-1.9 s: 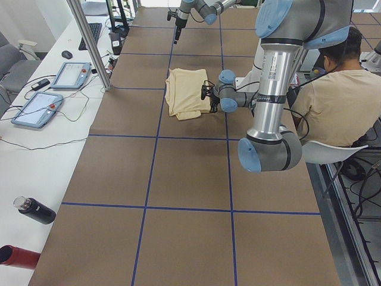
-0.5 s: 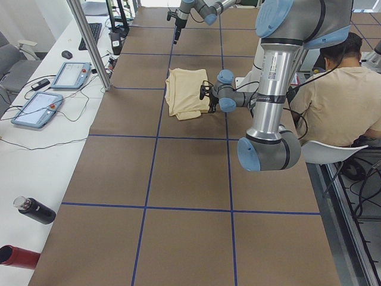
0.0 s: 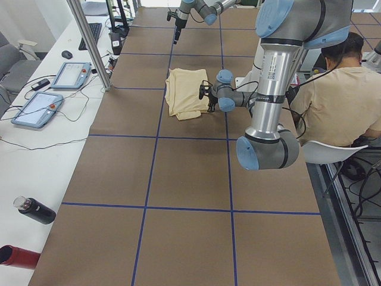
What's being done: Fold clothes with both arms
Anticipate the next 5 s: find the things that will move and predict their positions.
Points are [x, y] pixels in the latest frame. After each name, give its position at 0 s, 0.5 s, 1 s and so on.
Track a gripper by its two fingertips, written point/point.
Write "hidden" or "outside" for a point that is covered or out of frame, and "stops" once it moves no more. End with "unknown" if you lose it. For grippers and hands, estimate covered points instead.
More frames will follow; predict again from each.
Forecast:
pale yellow shirt: [188, 92] [183, 95] [179, 98] [175, 101] [170, 102] [164, 103] [162, 104] [162, 104] [162, 104] [162, 104] [166, 101]
robot's left gripper: [208, 112]/[209, 106] [207, 108]/[207, 108] [197, 113]/[197, 113] [163, 119]/[163, 119] [139, 107]/[139, 107] [126, 109]/[127, 107] [124, 116]/[131, 107] stops
robot's right gripper: [175, 45]/[176, 39] [175, 45]/[176, 39] [175, 45]/[176, 39] [175, 45]/[176, 39] [175, 45]/[176, 39] [175, 47]/[177, 42] [174, 61]/[178, 56] [176, 78]/[181, 73] [181, 85]/[183, 82] [181, 87]/[183, 85] [182, 88]/[183, 86]

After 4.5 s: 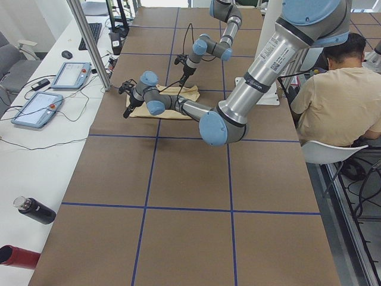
pale yellow shirt: [162, 104] [166, 101] [170, 99] [174, 96] [179, 92] stops
robot's right gripper: [181, 87]/[183, 85] [182, 88]/[183, 86] [183, 87]/[183, 86] [193, 78]/[193, 78] [197, 77]/[198, 76] [196, 79]/[199, 73] [201, 84]/[202, 78] [203, 84]/[203, 81] [201, 80]/[201, 80] [204, 77]/[204, 76] [206, 79]/[207, 72]

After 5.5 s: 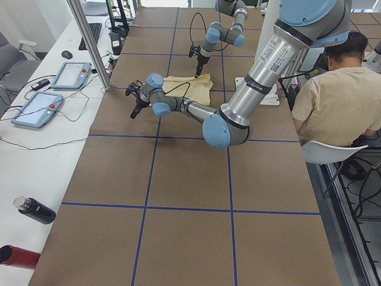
robot's left gripper: [132, 118]/[140, 108] [133, 119]/[140, 109] [133, 119]/[140, 109] [133, 119]/[140, 109] [134, 119]/[141, 109] [141, 110]/[148, 99] [180, 95]/[184, 83] [206, 98]/[208, 86] [209, 104]/[210, 94] [208, 105]/[208, 97] [206, 106]/[206, 99]
robot's right gripper: [196, 78]/[198, 70] [192, 83]/[194, 74] [192, 81]/[193, 72] [191, 75]/[192, 66] [195, 67]/[196, 57] [194, 65]/[194, 57] [196, 59]/[197, 52] stops

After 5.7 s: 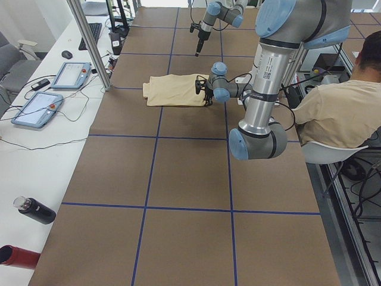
robot's left gripper: [206, 106]/[205, 100] [205, 102]/[205, 101] [205, 101]/[205, 101] [205, 101]/[205, 101] [205, 101]/[205, 101] [205, 101]/[205, 101] [205, 101]/[205, 101] [205, 101]/[205, 100] [205, 101]/[205, 100] stops
robot's right gripper: [197, 57]/[198, 51] [197, 58]/[199, 52] [200, 67]/[204, 63] [204, 79]/[209, 74] [203, 83]/[208, 80] [204, 84]/[208, 80] [205, 84]/[210, 80] [205, 85]/[208, 82] [204, 85]/[207, 82] [204, 82]/[204, 82] [205, 80]/[205, 80]

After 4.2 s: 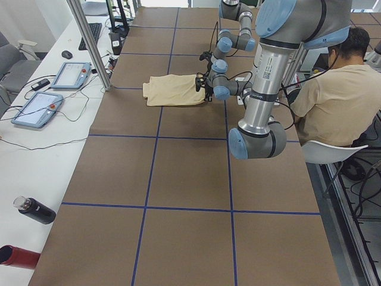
pale yellow shirt: [177, 90] [178, 89] [179, 89] [188, 88] [197, 87] [199, 87] [197, 87] [193, 88] [190, 89] stops
robot's left gripper: [205, 100]/[205, 100] [205, 100]/[205, 100] [208, 92]/[208, 91] [225, 79]/[225, 78] [226, 80]/[226, 79] [220, 81]/[220, 81] [207, 82]/[207, 82] [190, 89]/[190, 89] [177, 95]/[177, 93] [171, 98]/[175, 88] [170, 98]/[175, 87]
robot's right gripper: [204, 84]/[206, 82] [204, 82]/[204, 82] [209, 77]/[210, 76] [230, 66]/[230, 65] [222, 62]/[223, 62] [211, 61]/[211, 61] [201, 64]/[201, 63] [188, 70]/[189, 70] [180, 74]/[182, 72] [178, 72]/[183, 65] [189, 81]/[193, 74]

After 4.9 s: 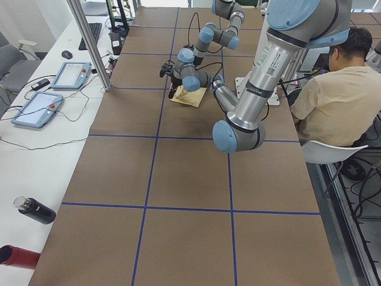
robot's left gripper: [170, 98]/[175, 87] [170, 97]/[175, 86] [170, 96]/[175, 86] [171, 96]/[176, 86] [175, 99]/[180, 89] [171, 109]/[179, 99] [161, 131]/[172, 121] [158, 172]/[168, 156] [168, 191]/[177, 173] [175, 197]/[183, 177] [177, 199]/[184, 179]
robot's right gripper: [187, 79]/[192, 73] [187, 87]/[190, 80] [173, 81]/[175, 78] [161, 74]/[164, 70] [170, 52]/[173, 44] [183, 22]/[182, 14] [197, 2]/outside [199, 1]/outside [197, 5]/outside [199, 7]/[199, 2] [202, 8]/[201, 3]

